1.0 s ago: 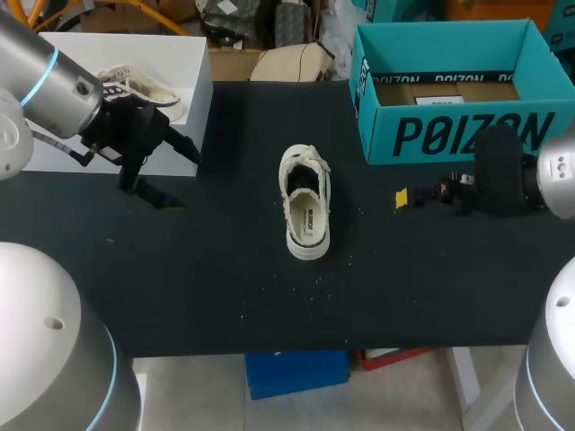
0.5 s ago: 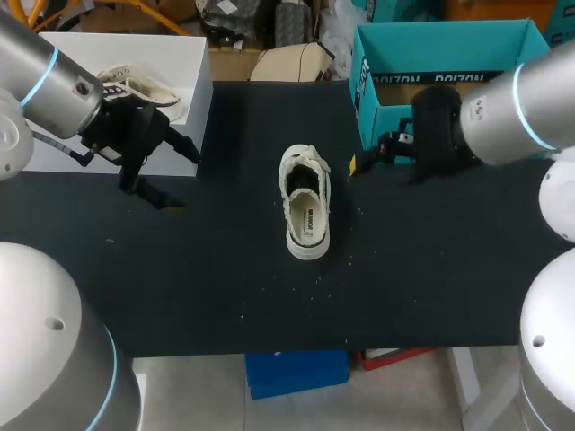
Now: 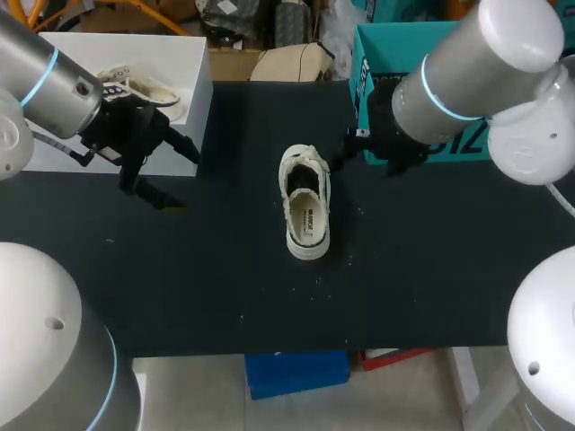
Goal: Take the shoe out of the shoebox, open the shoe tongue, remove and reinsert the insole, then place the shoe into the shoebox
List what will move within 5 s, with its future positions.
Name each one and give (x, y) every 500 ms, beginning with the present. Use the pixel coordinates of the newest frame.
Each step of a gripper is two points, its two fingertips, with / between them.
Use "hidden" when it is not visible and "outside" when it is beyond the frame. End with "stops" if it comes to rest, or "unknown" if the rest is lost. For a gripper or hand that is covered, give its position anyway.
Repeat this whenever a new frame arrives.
black and cream canvas sneaker: (305, 202) (305, 202) (305, 202) (305, 202) (305, 202) (306, 202) (307, 202) (308, 201) (321, 181) (353, 137) (372, 112)
robot's right gripper: (333, 169)/(377, 174) (316, 171)/(361, 172) (310, 175)/(355, 174) (320, 177)/(342, 175) (319, 182)/(339, 181) (317, 194)/(337, 192) (317, 199)/(336, 197) (325, 198)/(327, 197) (341, 177)/(342, 177) (369, 125)/(369, 125) (379, 100)/(379, 100)

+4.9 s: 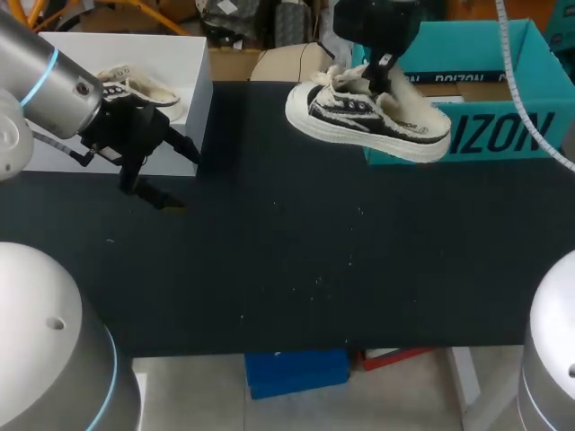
black and cream canvas sneaker: (368, 116) (388, 98) (412, 80) (443, 66) (452, 62) (451, 75) (451, 84) (451, 93) (447, 106) (446, 110) (446, 110)
robot's right gripper: (379, 101)/(379, 100) (383, 97)/(383, 96) (411, 61)/(411, 60) (443, 44)/(443, 43) (450, 47)/(450, 46) (452, 62)/(452, 62) (452, 78)/(452, 78) (446, 88)/(446, 88) (445, 101)/(444, 100) (455, 88)/(453, 80) (457, 67)/(456, 57)

